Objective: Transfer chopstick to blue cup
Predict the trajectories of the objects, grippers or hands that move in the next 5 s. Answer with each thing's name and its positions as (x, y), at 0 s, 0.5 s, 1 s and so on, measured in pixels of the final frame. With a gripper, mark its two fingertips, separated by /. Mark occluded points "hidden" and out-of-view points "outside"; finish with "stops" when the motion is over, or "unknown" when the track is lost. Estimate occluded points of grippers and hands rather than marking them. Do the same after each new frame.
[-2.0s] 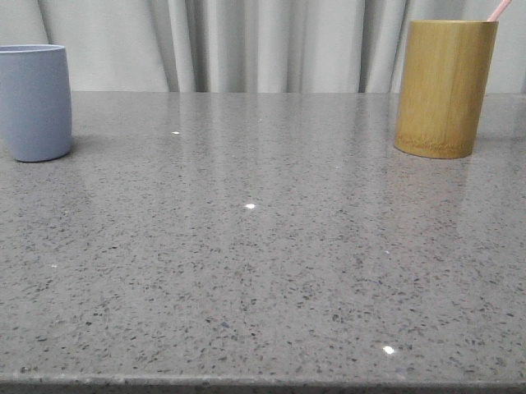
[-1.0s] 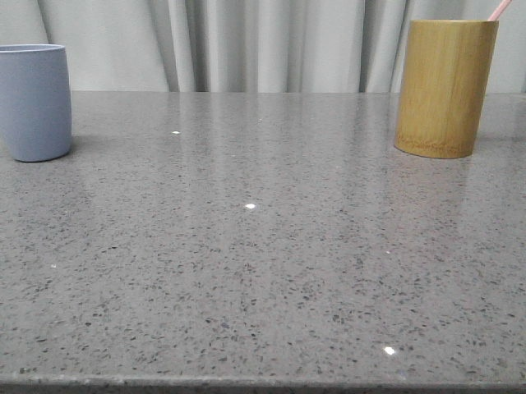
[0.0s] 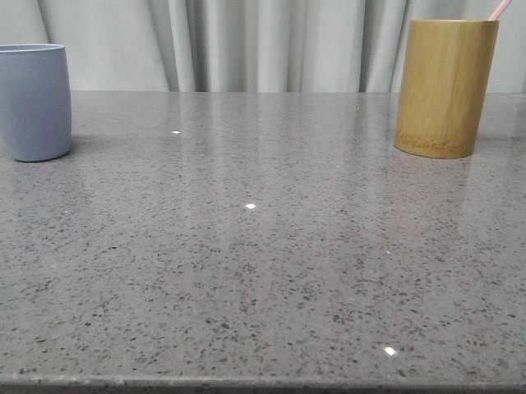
blue cup: (30, 103) (30, 103) (30, 103) (30, 103) (30, 103) (28, 102) (29, 92) (61, 54) (158, 56) (198, 96) (205, 106)
black gripper: outside outside outside outside outside outside outside outside (113, 21)/(121, 17) (158, 59)/(167, 57) (165, 70)/(174, 67)

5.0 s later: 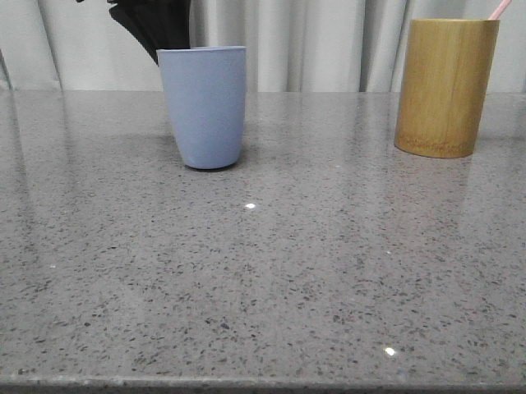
black gripper: (165, 70)/(174, 67) (154, 72)/(198, 69) (153, 63)/(208, 62) outside outside outside outside outside outside outside outside

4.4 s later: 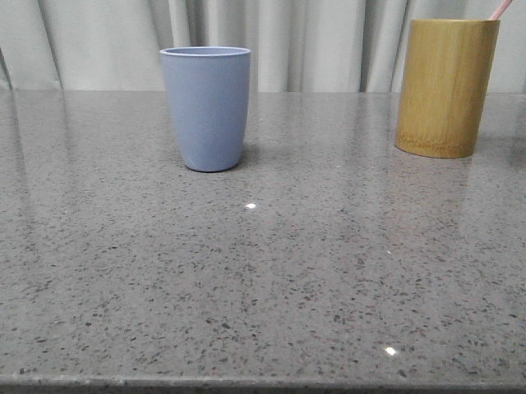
black gripper: outside outside outside outside outside outside outside outside outside (144, 49)/(195, 37) (145, 83)/(196, 71)

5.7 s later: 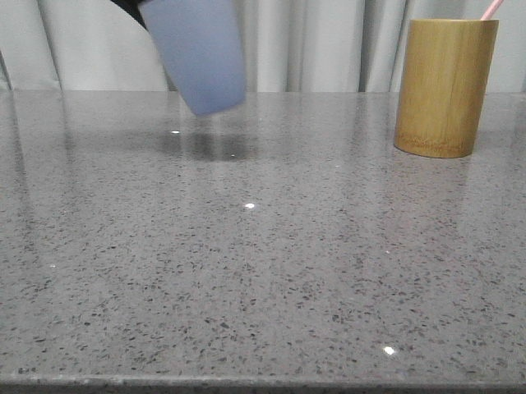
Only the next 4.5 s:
blue cup: (198, 50) (70, 37) (7, 87) (0, 91) (0, 100) (0, 104) stops

